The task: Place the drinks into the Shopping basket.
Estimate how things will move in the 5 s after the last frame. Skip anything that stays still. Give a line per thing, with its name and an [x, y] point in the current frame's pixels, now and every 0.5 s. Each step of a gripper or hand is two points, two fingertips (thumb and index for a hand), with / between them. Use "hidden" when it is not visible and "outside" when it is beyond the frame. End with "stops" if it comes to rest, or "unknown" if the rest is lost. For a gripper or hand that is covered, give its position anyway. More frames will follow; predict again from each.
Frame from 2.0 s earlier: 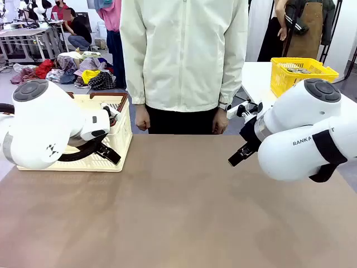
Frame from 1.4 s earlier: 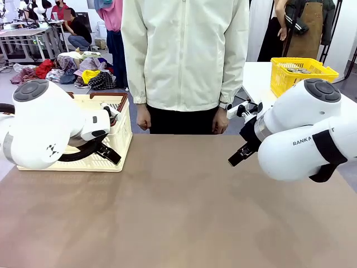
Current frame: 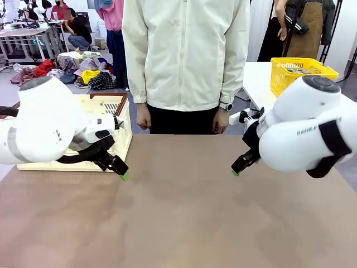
green soda can: [300, 81] [300, 81] [300, 81] [300, 81] [300, 80] [302, 77] [310, 40] [306, 29] [275, 89] [244, 149] [226, 185]
hand on the left: [150, 126]/[146, 129] [150, 127]/[146, 129] [152, 127]/[147, 130] [167, 129]/[163, 133] [195, 127]/[192, 133] [189, 125]/[185, 131] [187, 126]/[184, 132] [183, 126]/[179, 131] [167, 121]/[165, 125] [152, 116]/[150, 119] [145, 116]/[143, 119]
hand on the right: [213, 131]/[218, 133] [214, 131]/[218, 133] [215, 131]/[219, 133] [233, 109]/[236, 111] [277, 54]/[285, 53] [292, 65]/[301, 64] [304, 37]/[312, 34] [297, 29]/[307, 26] [264, 88]/[280, 92] [230, 147]/[254, 157] [223, 158]/[244, 166]
robot's left gripper: [126, 178]/[108, 169] [87, 145]/[80, 146] outside outside stops
robot's right gripper: [253, 164]/[234, 174] [277, 154]/[264, 143] outside outside outside stops

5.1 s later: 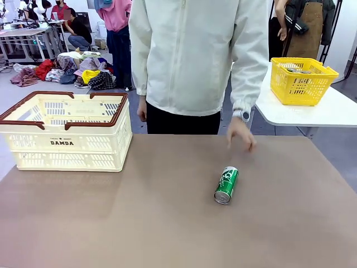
hand on the left: [146, 118]/[143, 121] [162, 123]/[158, 126] [162, 121]/[159, 125] [155, 121]/[152, 124] [146, 123]/[142, 126] [148, 125]/[144, 128] [153, 128]/[149, 132] [161, 130]/[157, 133] [171, 128]/[167, 133] [176, 127]/[172, 133] [173, 125]/[169, 132]
hand on the right: [229, 146]/[248, 150] [233, 121]/[235, 125] [226, 131]/[231, 133] [224, 126]/[228, 129] [211, 126]/[214, 129] [216, 127]/[219, 129] [216, 124]/[219, 126] [220, 117]/[222, 119] [244, 94]/[249, 95] [286, 60]/[294, 58] [287, 67]/[296, 65]
robot's left gripper: outside outside outside outside [53, 145]/[52, 155] [86, 130]/[77, 146] [119, 134]/[104, 145] [226, 143]/[195, 147] [231, 171]/[200, 165] [232, 166]/[201, 161] [242, 173]/[211, 170]

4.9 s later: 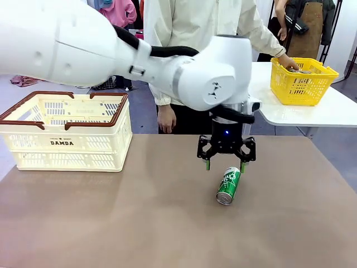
green soda can: [291, 81] [289, 56] [283, 68] hidden [199, 120] [174, 146] [163, 163] stops
hand on the left: [174, 125]/[170, 132] [170, 126]/[166, 132] [159, 128]/[155, 132] [148, 126]/[144, 129] [144, 124]/[141, 128] [141, 123]/[139, 126] [140, 120]/[138, 123] [145, 122]/[142, 125] [160, 124]/[156, 128] [165, 123]/[161, 127] [161, 124]/[157, 127]
hand on the right: [288, 70]/[297, 70] [285, 54]/[294, 47] [276, 61]/[293, 59] outside [200, 103]/[206, 116] [170, 127]/[179, 142] [164, 139]/[172, 156] [196, 129]/[204, 135] [227, 122]/[231, 124] [226, 130]/[231, 133] [227, 127]/[231, 130]
robot's left gripper: [241, 171]/[210, 167] [250, 171]/[221, 169] [243, 176]/[217, 165] [236, 174]/[212, 163] [179, 160]/[153, 153] [56, 162]/[42, 163] [44, 149]/[31, 152] [62, 155]/[47, 157] [129, 134]/[102, 145] [230, 128]/[197, 130] [272, 170]/[240, 165]

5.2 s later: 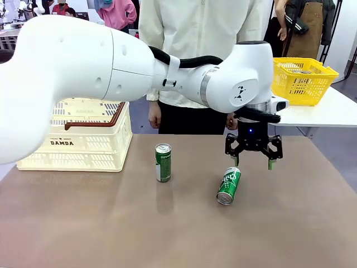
green soda can: [228, 186] [228, 186] [228, 186] [228, 186] [228, 186] [228, 186] [228, 186] [229, 155] [225, 132] [221, 133] [190, 112]
hand on the left: [159, 125]/[156, 128] [149, 127]/[146, 130] [150, 128]/[146, 130] [150, 129]/[146, 132] stops
hand on the right: [227, 126]/[231, 129] [211, 128]/[215, 131] outside outside outside outside outside outside outside outside outside
robot's left gripper: [269, 168]/[239, 165] [250, 177]/[223, 169] [237, 186]/[212, 176] [238, 194]/[214, 183] [240, 194]/[216, 184] [236, 193]/[221, 187] [235, 195]/[222, 189] [239, 162]/[225, 157] [234, 139]/[215, 134] [236, 145]/[217, 139] [214, 117]/[197, 112]

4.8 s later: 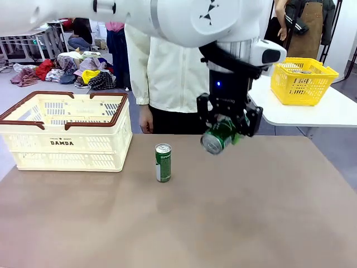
green soda can: [223, 133] [140, 81] [48, 94] [60, 98] [72, 103] [81, 110] [88, 124] [91, 132] [94, 139] [100, 147] [104, 151]
robot's left gripper: [233, 142]/[216, 135] [150, 90]/[133, 88] [65, 100]/[48, 101] [63, 102]/[46, 103] [75, 103]/[60, 104] [95, 114]/[83, 114] [100, 130]/[88, 130] [103, 137]/[91, 138] [104, 139]/[92, 139] [107, 137]/[88, 137] [107, 132]/[86, 133]

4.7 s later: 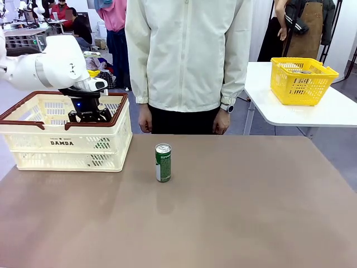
blue and white drink can: [303, 84] [303, 84] [303, 84] [303, 84] [303, 84] [303, 84] [303, 84] [303, 84] [303, 84] [304, 84] [308, 71]
hand on the left: [151, 129]/[147, 132] [151, 129]/[147, 132] [151, 129]/[147, 132] [152, 129]/[147, 132] [153, 129]/[149, 132] [155, 130]/[150, 132] [155, 127]/[150, 130] [157, 127]/[153, 129] [186, 128]/[183, 132] [181, 126]/[178, 131] [169, 125]/[165, 129]
hand on the right: [213, 131]/[218, 133] [213, 131]/[218, 133] [213, 131]/[218, 133] [214, 131]/[218, 133] [214, 130]/[219, 133] [215, 130]/[219, 132] [217, 125]/[221, 128] [221, 119]/[224, 122] [250, 75]/[256, 74] [280, 69]/[288, 66] [305, 62]/[313, 58]
robot's left gripper: [108, 136]/[87, 136] [101, 117]/[80, 118] [69, 65]/[52, 74] outside outside/[16, 120] outside/[4, 117] outside/[6, 118] outside/[5, 118] outside/[9, 114] [87, 57]/[78, 83] [153, 113]/[127, 117]

